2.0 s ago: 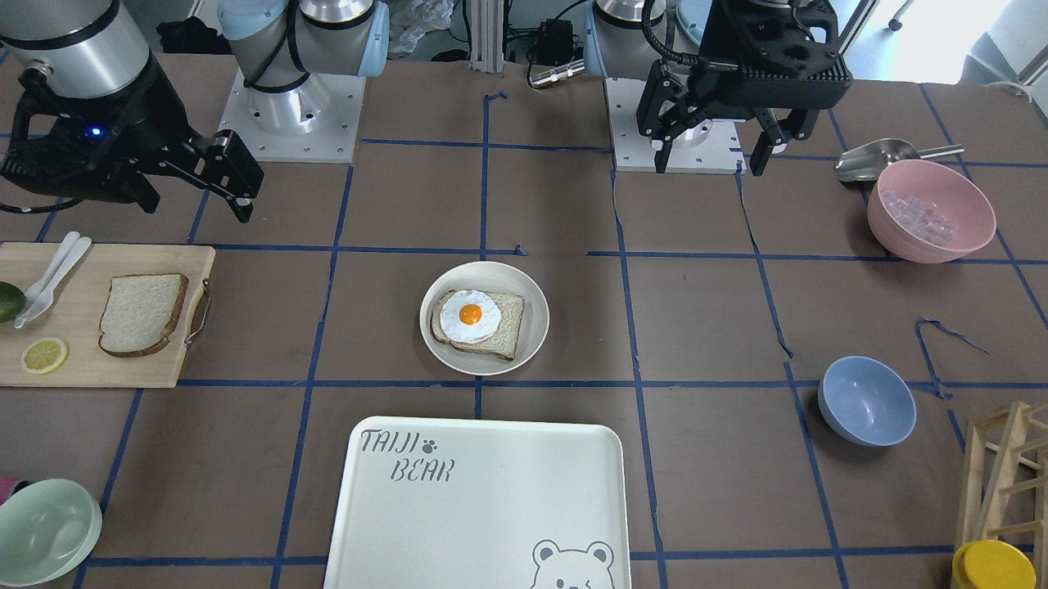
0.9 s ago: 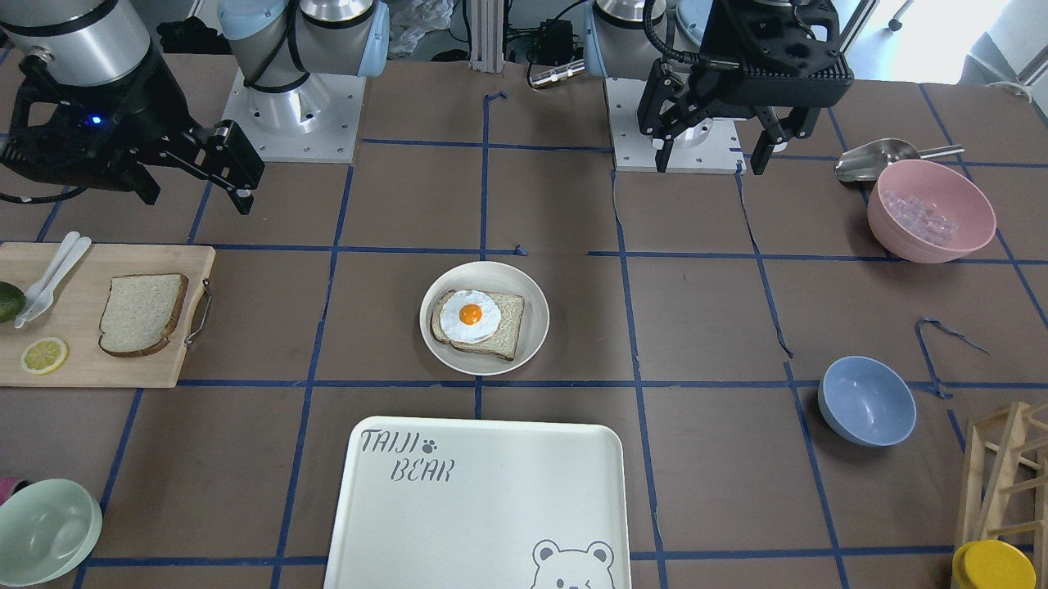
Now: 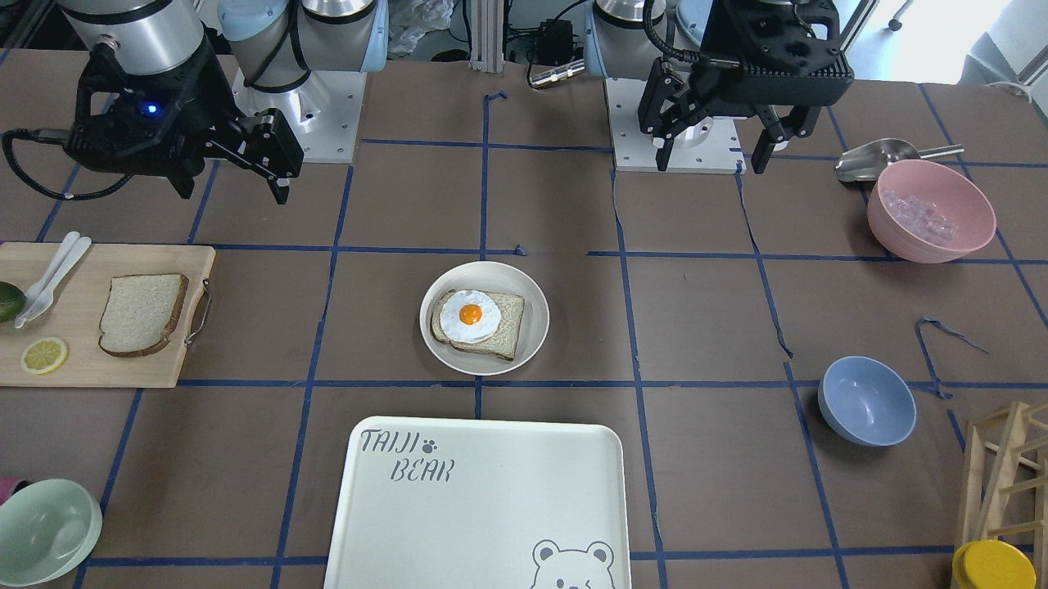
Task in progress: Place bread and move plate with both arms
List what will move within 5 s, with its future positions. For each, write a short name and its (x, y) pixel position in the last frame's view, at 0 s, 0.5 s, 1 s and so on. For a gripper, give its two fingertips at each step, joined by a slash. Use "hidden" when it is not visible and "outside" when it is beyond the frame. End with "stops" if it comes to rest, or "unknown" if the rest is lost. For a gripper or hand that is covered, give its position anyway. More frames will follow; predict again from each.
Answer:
robot's right gripper: (282, 198)/(195, 193) (281, 198)/(194, 193) (274, 212)/(191, 205) (239, 241)/(162, 235) (190, 291)/(127, 281) (177, 316)/(135, 307) (174, 332)/(138, 322) (176, 335)/(143, 325) (178, 332)/(149, 324) (175, 331)/(151, 324) (164, 327)/(161, 326)

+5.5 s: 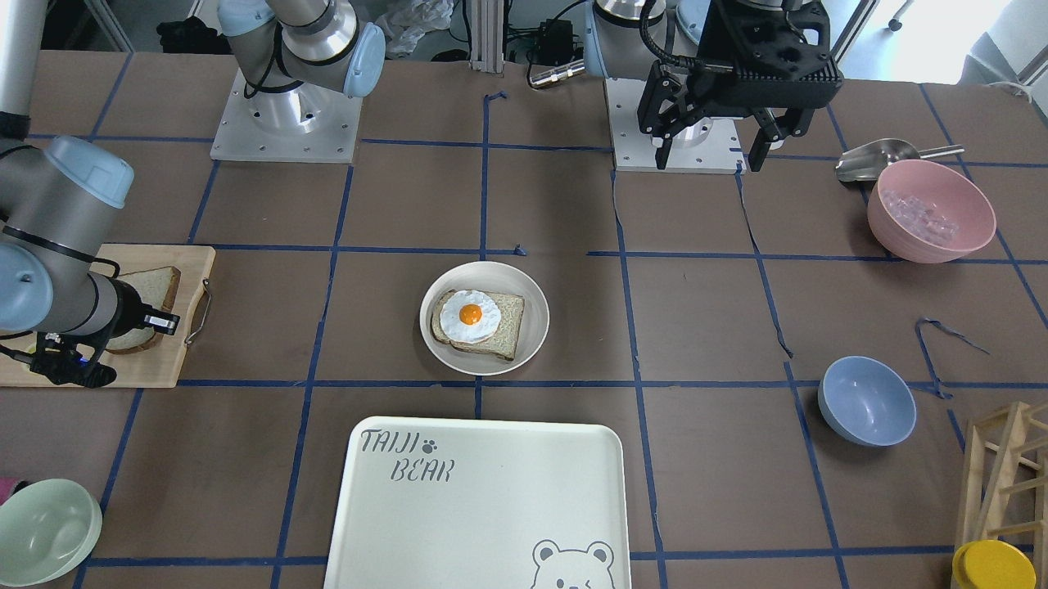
plain bread slice: (139, 308) (205, 295) (270, 283) (334, 273) (390, 285) (446, 297) (472, 302) stops
robot's left gripper: (750, 166)/(665, 164) (751, 166)/(665, 164) (751, 166)/(665, 164) (751, 166)/(665, 164) (750, 166)/(664, 165) (750, 166)/(665, 165) (749, 167)/(664, 165) (748, 175)/(661, 172) (725, 216)/(645, 214) (676, 259)/(610, 264) (625, 267)/(568, 276)
robot's right gripper: (161, 320)/(157, 318) (139, 308)/(137, 307) (189, 287)/(186, 286) (357, 282)/(355, 280) (468, 296)/(466, 294) (486, 312)/(484, 311) (484, 311)/(482, 310) (499, 326)/(474, 306) (485, 331)/(430, 301) (398, 306)/(327, 291) (335, 263)/(251, 267)

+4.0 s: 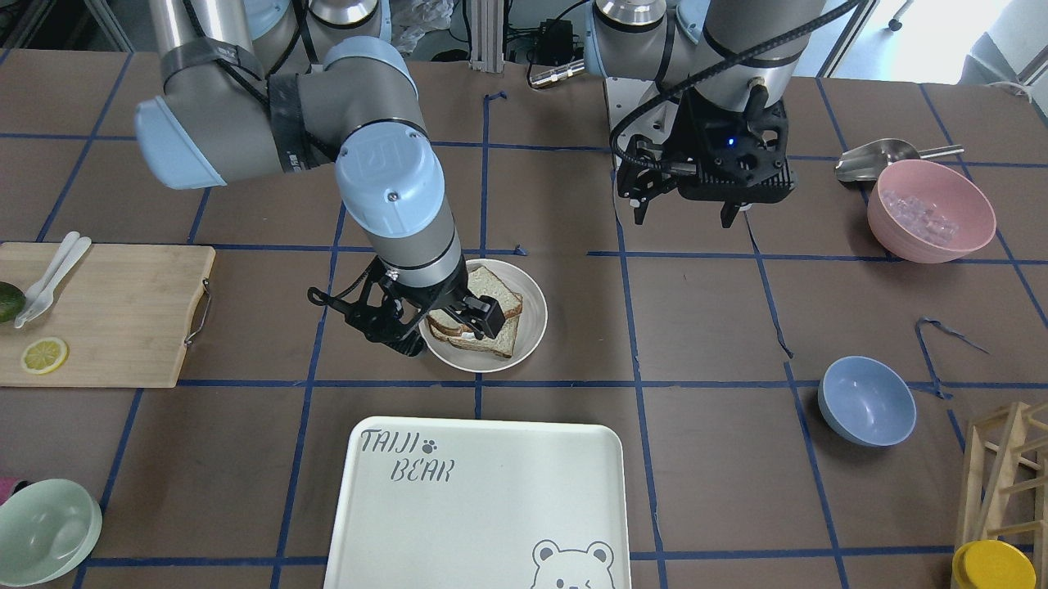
plain bread slice: (472, 301) (472, 301) (472, 301) (472, 301) (472, 301) (475, 302) (479, 304) (478, 329) (476, 365) (474, 401) (472, 437)
round white plate: (483, 317) (483, 317) (483, 317) (483, 317) (483, 317) (486, 317) (489, 317) (491, 344) (492, 383) (494, 422) (492, 458)
bread slice with fried egg: (478, 322) (478, 322) (478, 322) (478, 322) (478, 322) (480, 323) (482, 324) (484, 350) (485, 389) (486, 429) (485, 464)
robot's left gripper: (722, 220)/(643, 218) (673, 259)/(608, 265) (621, 267)/(565, 276) (589, 272)/(540, 284) (570, 283)/(526, 297) (561, 291)/(528, 301) (546, 298)/(543, 298) (547, 305)/(544, 306) (549, 333)/(546, 334) (562, 387)/(560, 388) (563, 460)/(560, 461)
robot's right gripper: (481, 330)/(424, 301) (393, 304)/(321, 290) (332, 261)/(247, 264) (279, 228)/(187, 231) (274, 204)/(183, 205) (273, 198)/(186, 197) (278, 193)/(193, 190) stops

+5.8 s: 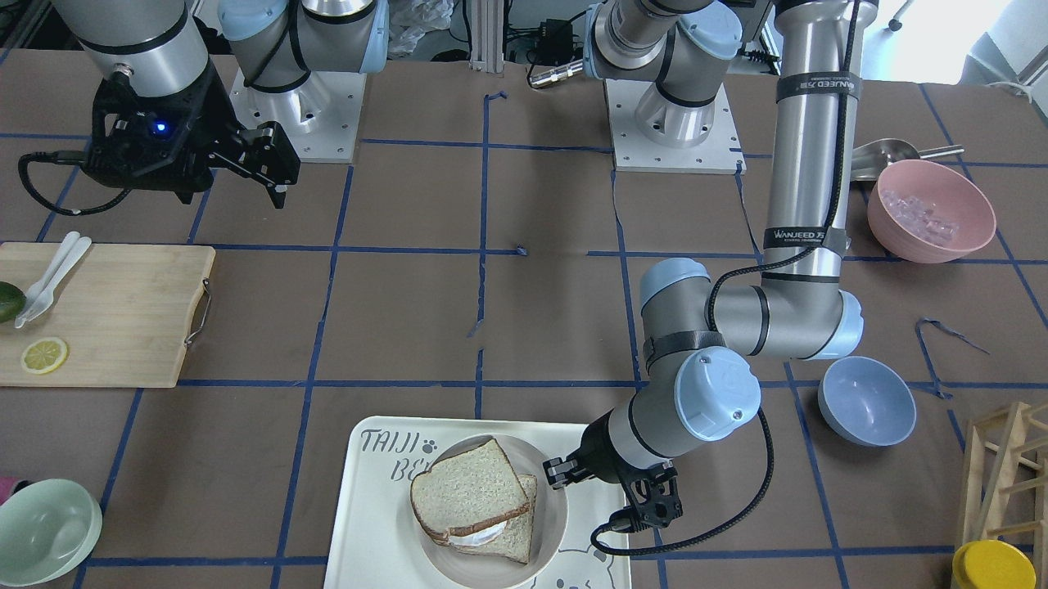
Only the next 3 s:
robot's left gripper: (559, 481)/(556, 482) (575, 472)/(544, 481) (593, 390)/(533, 402) (622, 276)/(554, 283) (690, 214)/(611, 206) (720, 188)/(637, 180) (722, 186)/(638, 180)

